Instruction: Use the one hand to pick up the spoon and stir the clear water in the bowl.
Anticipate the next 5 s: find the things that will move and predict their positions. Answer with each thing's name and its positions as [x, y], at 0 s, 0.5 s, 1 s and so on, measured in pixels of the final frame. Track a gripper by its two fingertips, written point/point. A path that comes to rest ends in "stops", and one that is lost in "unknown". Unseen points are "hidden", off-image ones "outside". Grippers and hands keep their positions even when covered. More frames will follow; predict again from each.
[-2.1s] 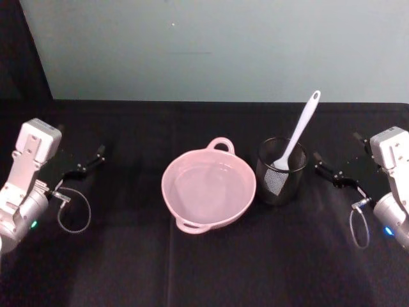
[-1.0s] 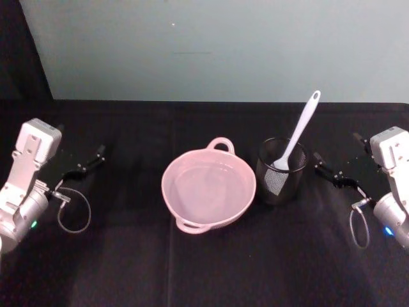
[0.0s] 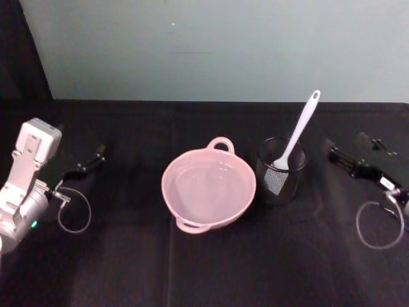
white silicone spatula: [292, 146] [292, 146] [292, 146] [292, 146] [292, 146] [292, 146] [295, 138] [301, 125] [303, 99] [278, 106] [246, 122]
robot's right gripper: [325, 146]/[358, 138] [305, 125]/[330, 128] [286, 111]/[312, 111] [282, 110]/[307, 109] [285, 109]/[304, 109] [292, 110]/[300, 109] [295, 110]/[298, 110] [301, 91]/[305, 91] [306, 59]/[310, 57] [255, 49]/[259, 47] [226, 85]/[229, 82]

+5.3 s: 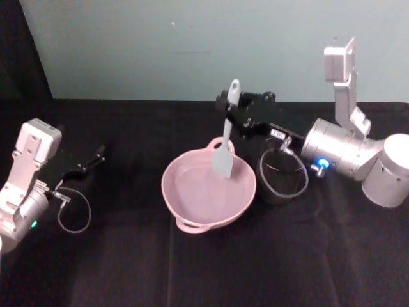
white silicone spatula: [228, 132] [210, 153] [190, 160] [182, 143] [204, 134] [212, 148] [199, 153] [199, 144] [210, 142] [198, 153] [197, 157]
robot's right gripper: [218, 102]/[221, 99] [202, 133]/[205, 128] [173, 140]/[176, 136] [164, 115]/[168, 111] [192, 104]/[196, 100] [206, 118]/[210, 114] [180, 137]/[183, 133] [188, 111]/[192, 108] [213, 114]/[217, 110] [198, 140]/[201, 136] [178, 121]/[182, 118]

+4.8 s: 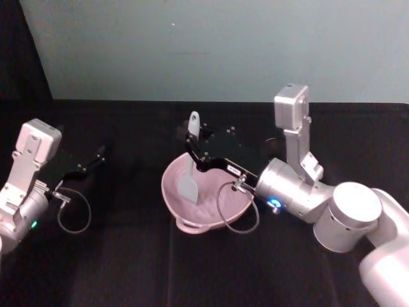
white silicone spatula: [190, 160] [208, 152] [217, 150] [197, 161] [200, 142] [219, 143] [211, 164] [198, 162] [216, 134] [227, 150] [195, 162]
robot's right gripper: [179, 131]/[183, 127] [193, 105]/[198, 102] [210, 124]/[214, 120] [183, 135]/[187, 132] [185, 111]/[190, 107] [212, 111]/[217, 107] [198, 142]/[203, 138] [173, 136]/[178, 132] [205, 102]/[210, 99] [214, 119]/[219, 116] [181, 135]/[185, 132]

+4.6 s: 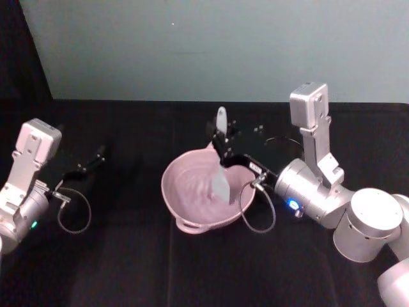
white silicone spatula: [221, 158] [189, 162] [196, 141] [220, 145] [197, 173] [192, 148] [220, 141] [212, 164] [190, 159] [202, 157] [213, 155]
robot's right gripper: [208, 128]/[212, 124] [177, 133]/[181, 129] [184, 110]/[188, 107] [207, 114]/[212, 111] [180, 147]/[184, 143] [177, 118]/[182, 115] [209, 109]/[214, 106] [200, 134]/[204, 130] [174, 129]/[178, 125] [206, 104]/[210, 102] [211, 116]/[215, 113]

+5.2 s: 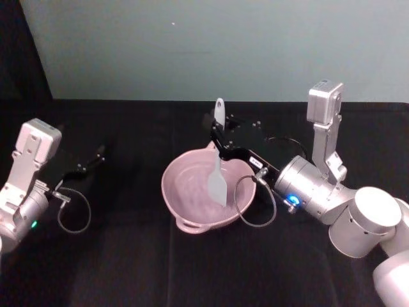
white silicone spatula: [218, 155] [246, 131] [275, 107] [306, 90] [305, 108] [301, 130] [298, 136] [296, 142] [293, 148] [291, 150] [290, 152]
robot's right gripper: [206, 119]/[210, 117] [214, 104]/[218, 102] [255, 69]/[259, 67] [317, 45]/[321, 46] [319, 65]/[323, 66] [314, 88]/[318, 90] [304, 105]/[308, 106] [303, 106]/[307, 107] [304, 108]/[309, 109] [301, 111]/[305, 111] [300, 110]/[305, 111]

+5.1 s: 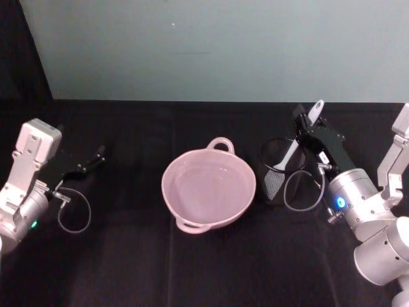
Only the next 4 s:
white silicone spatula: [290, 152] [293, 153] [297, 155] [300, 157] stops
robot's right gripper: [298, 110]/[307, 111] [290, 107]/[314, 111] [286, 108]/[318, 113] [296, 118]/[330, 121] [314, 134]/[350, 134] [329, 150]/[367, 146] [344, 171]/[384, 162] stops

